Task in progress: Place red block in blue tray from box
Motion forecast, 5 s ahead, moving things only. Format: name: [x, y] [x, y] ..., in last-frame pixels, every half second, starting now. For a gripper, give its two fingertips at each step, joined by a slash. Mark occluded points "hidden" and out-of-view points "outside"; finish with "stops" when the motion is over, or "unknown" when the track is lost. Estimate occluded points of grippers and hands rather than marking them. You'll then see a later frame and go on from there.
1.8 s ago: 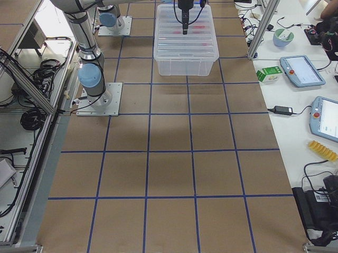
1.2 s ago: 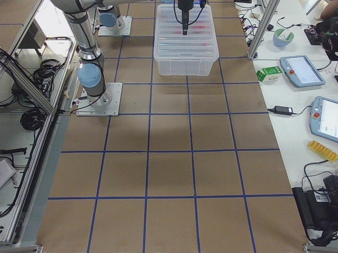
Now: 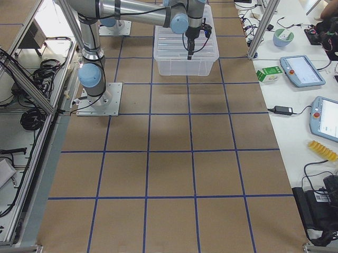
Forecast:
clear plastic box lid: [186, 32] [186, 34] [187, 37] [187, 42] [187, 46] [187, 51] stops
robot's left gripper: outside outside outside outside outside outside outside [179, 7]/[181, 13] [177, 15]/[180, 21] [175, 19]/[179, 26] [175, 23]/[179, 29]
robot's right gripper: [189, 51]/[189, 59] [188, 59]/[189, 66] [190, 65]/[191, 73] [191, 70]/[193, 79] [192, 75]/[194, 84] [192, 81]/[193, 91] [192, 81]/[193, 91] [195, 52]/[197, 62] [184, 30]/[184, 41] [180, 31]/[179, 42] [180, 31]/[179, 42]

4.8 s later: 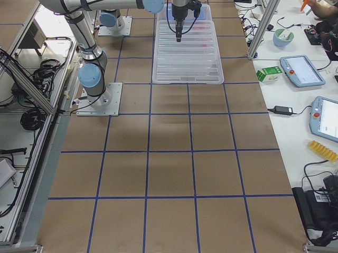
clear plastic box lid: [187, 51] [187, 51] [187, 51] [187, 51] [187, 51] [187, 51] [187, 51] [187, 50] [187, 50] [187, 48] [187, 38]
robot's left gripper: [175, 22]/[179, 28] [175, 26]/[179, 32] [174, 29]/[178, 35] [176, 32]/[177, 35] [180, 26]/[182, 29] [184, 11]/[186, 13] outside outside [180, 10]/[181, 11] [180, 10]/[181, 13] outside/[184, 1]
robot's right gripper: [180, 31]/[179, 42] [180, 31]/[179, 42] [180, 31]/[179, 42] [179, 31]/[178, 42] [180, 31]/[179, 42] [182, 37]/[182, 48] [185, 61]/[185, 73] [184, 82]/[185, 94] [178, 88]/[179, 101] [179, 82]/[179, 94] [181, 70]/[180, 81]

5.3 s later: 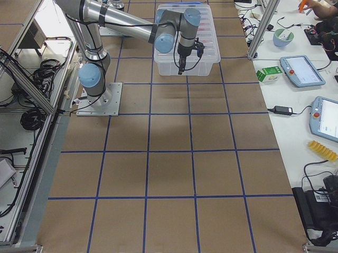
robot's right gripper: [180, 64]/[180, 74] [182, 58]/[182, 69] [183, 32]/[183, 42] [177, 22]/[176, 32] stops

